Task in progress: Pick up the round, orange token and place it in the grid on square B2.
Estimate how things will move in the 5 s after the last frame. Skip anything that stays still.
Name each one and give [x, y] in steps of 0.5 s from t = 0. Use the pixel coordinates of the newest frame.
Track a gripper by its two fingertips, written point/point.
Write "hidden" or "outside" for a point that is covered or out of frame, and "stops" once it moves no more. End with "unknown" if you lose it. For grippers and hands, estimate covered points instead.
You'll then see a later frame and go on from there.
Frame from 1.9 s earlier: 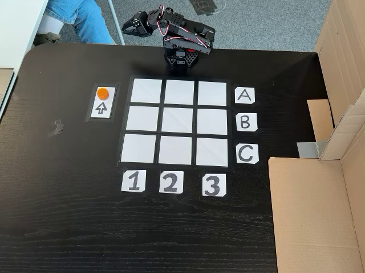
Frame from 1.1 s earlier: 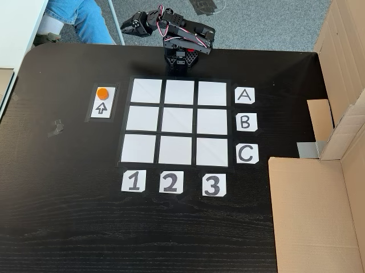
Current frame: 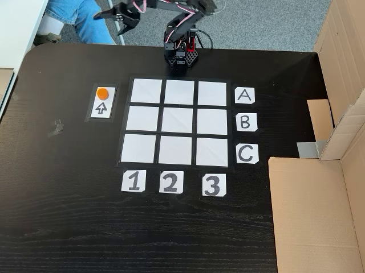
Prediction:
round orange token: [103, 93] [103, 93] [103, 93] [103, 93] [103, 93] [103, 93] [103, 93] [103, 93] [104, 92] [103, 89] [111, 77]
gripper: [118, 34]/[94, 22] [110, 38]/[83, 37] [109, 52]/[84, 61] [108, 62]/[82, 76] [110, 71]/[83, 91] [110, 79]/[82, 99] [108, 83]/[80, 102] [108, 85]/[80, 105] [108, 92]/[102, 96] [107, 89]/[101, 93] [110, 73]/[105, 77]

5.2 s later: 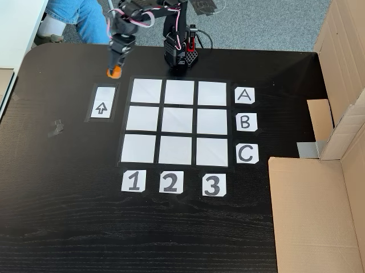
round orange token: [115, 72] [148, 81] [165, 100] [171, 110] [175, 113] stops
gripper: [118, 73]/[114, 76] [150, 83]/[149, 86] [166, 101]/[167, 106] [172, 107]/[172, 114] [176, 110]/[176, 117] [176, 112]/[177, 118] [177, 108]/[179, 129] [165, 98]/[161, 111] [130, 70]/[119, 65] [123, 42]/[123, 42] [126, 39]/[126, 39]

